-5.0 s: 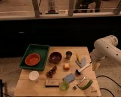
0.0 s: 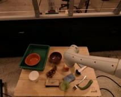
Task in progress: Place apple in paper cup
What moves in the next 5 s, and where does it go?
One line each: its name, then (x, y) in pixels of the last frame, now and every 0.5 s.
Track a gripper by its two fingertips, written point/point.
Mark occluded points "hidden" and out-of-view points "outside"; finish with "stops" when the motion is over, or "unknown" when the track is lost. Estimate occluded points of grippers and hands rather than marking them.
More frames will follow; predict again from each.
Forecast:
red-yellow apple: (67, 67) (67, 67) (67, 67) (67, 67) (67, 67) (67, 67) (67, 67) (67, 66) (67, 66) (67, 64) (66, 62)
robot's right gripper: (72, 73)/(64, 63) (73, 72)/(64, 63) (73, 72)/(64, 64) (74, 72)/(64, 64) (74, 72)/(65, 64) (74, 72)/(64, 64) (73, 72)/(64, 65) (69, 69)/(65, 67) (68, 67)/(67, 66) (67, 65)/(66, 65) (65, 63)/(64, 63)

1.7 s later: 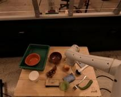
red-yellow apple: (67, 67) (67, 67) (67, 67) (67, 67) (67, 66) (67, 65) (67, 63) (66, 63) (64, 63) (63, 64) (61, 64)
robot's right gripper: (74, 72)/(64, 64) (74, 72)/(65, 64) (73, 72)/(64, 64) (72, 71)/(64, 65) (68, 68)/(67, 67) (67, 66)/(67, 66) (66, 64)/(66, 64) (64, 62)/(63, 62) (62, 62)/(62, 61) (60, 62)/(60, 61) (58, 62)/(58, 62)

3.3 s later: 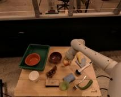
red-yellow apple: (66, 62) (65, 63) (63, 63) (62, 64) (60, 64) (58, 65) (57, 65) (55, 66) (54, 66) (52, 67) (50, 67)
robot's right gripper: (65, 63)/(64, 63) (63, 62)/(62, 61) (61, 62)/(61, 61) (59, 62)/(58, 62) (57, 63)/(57, 62) (55, 63)/(54, 63) (52, 64)/(51, 64) (50, 65)/(50, 65) (50, 66)/(49, 66) (49, 67)/(48, 67) (48, 69)/(47, 68)

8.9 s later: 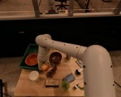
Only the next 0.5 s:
red-yellow apple: (45, 67) (41, 67)
robot's right gripper: (43, 70)/(42, 70) (38, 70)/(38, 70)

